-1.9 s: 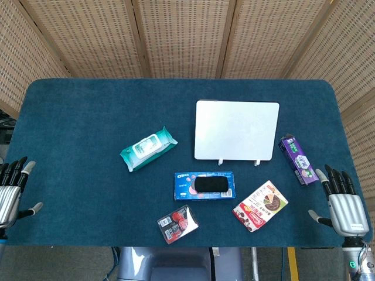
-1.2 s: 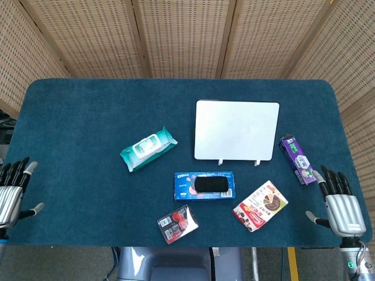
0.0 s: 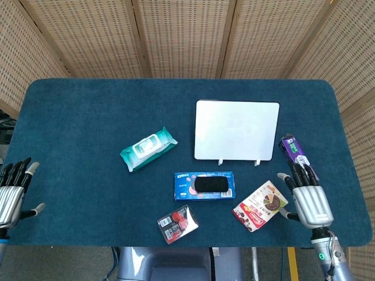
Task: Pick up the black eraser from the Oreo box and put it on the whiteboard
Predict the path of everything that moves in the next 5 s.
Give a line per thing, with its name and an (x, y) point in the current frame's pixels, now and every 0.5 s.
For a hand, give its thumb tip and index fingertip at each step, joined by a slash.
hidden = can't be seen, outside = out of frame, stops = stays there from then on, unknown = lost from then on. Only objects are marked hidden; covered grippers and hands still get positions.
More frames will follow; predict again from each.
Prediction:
black eraser: (212, 184) (212, 184) (212, 184) (212, 184) (212, 184) (212, 184) (212, 184) (211, 185) (209, 185) (214, 179) (225, 159)
left robot hand: (44, 205)/(38, 163) (45, 204)/(39, 162) (45, 203)/(39, 162) (45, 203)/(38, 162) (45, 203)/(39, 162) (48, 204)/(42, 163) (50, 205)/(47, 164) (53, 206)/(50, 165) stops
right robot hand: (279, 209)/(278, 174) (246, 208)/(238, 175) (228, 197)/(226, 170) (216, 198)/(214, 171) (211, 198)/(209, 171) (209, 197)/(207, 171) (209, 196)/(205, 170) (209, 195)/(206, 171) (207, 195)/(204, 171) (211, 188)/(209, 164) (220, 169)/(224, 145)

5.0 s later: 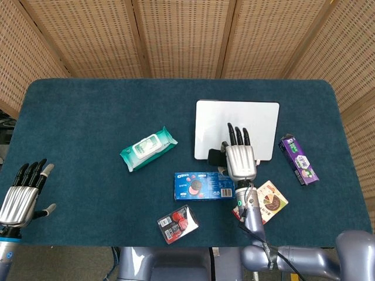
black eraser: (225, 159) (242, 129) (250, 125) (256, 123) (257, 125) (255, 128) stops
right robot hand: (220, 169)/(224, 145) (236, 139)/(244, 119) (246, 135)/(254, 113) (250, 135)/(260, 113) (251, 137)/(261, 115) (248, 139)/(258, 117) (247, 139)/(257, 117) (248, 138)/(259, 117) (247, 140)/(266, 104) (245, 142)/(265, 109) (259, 176)/(269, 139)

